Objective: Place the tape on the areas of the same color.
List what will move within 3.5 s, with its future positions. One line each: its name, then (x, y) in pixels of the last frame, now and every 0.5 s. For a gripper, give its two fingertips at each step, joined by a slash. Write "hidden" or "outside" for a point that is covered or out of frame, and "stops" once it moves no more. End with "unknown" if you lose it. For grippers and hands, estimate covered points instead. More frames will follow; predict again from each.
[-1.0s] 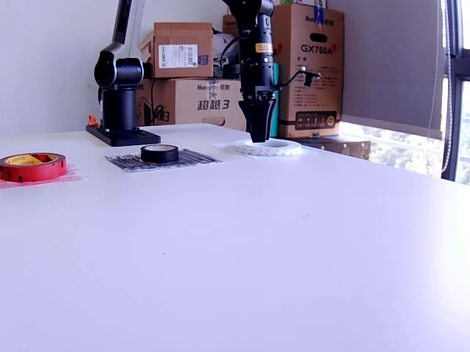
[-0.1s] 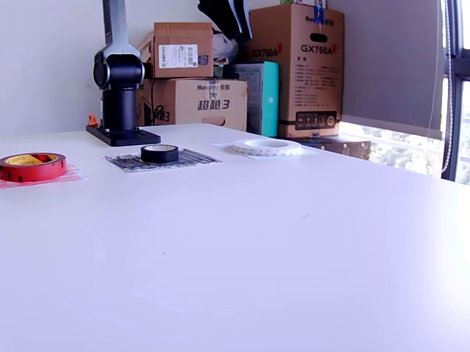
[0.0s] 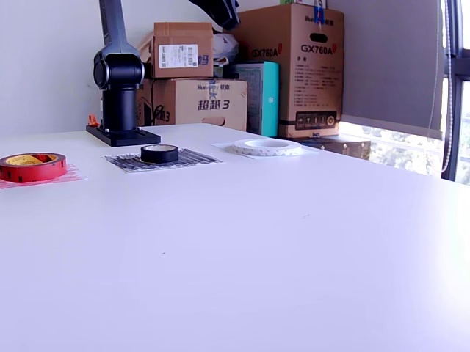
black robot gripper: (229, 29)/(237, 26) (186, 23)/(192, 18) (174, 31)/(179, 27) (170, 24)/(175, 21) (170, 36)/(175, 33) (169, 50)/(175, 47) (169, 54)/(174, 51) (169, 56)/(174, 53)

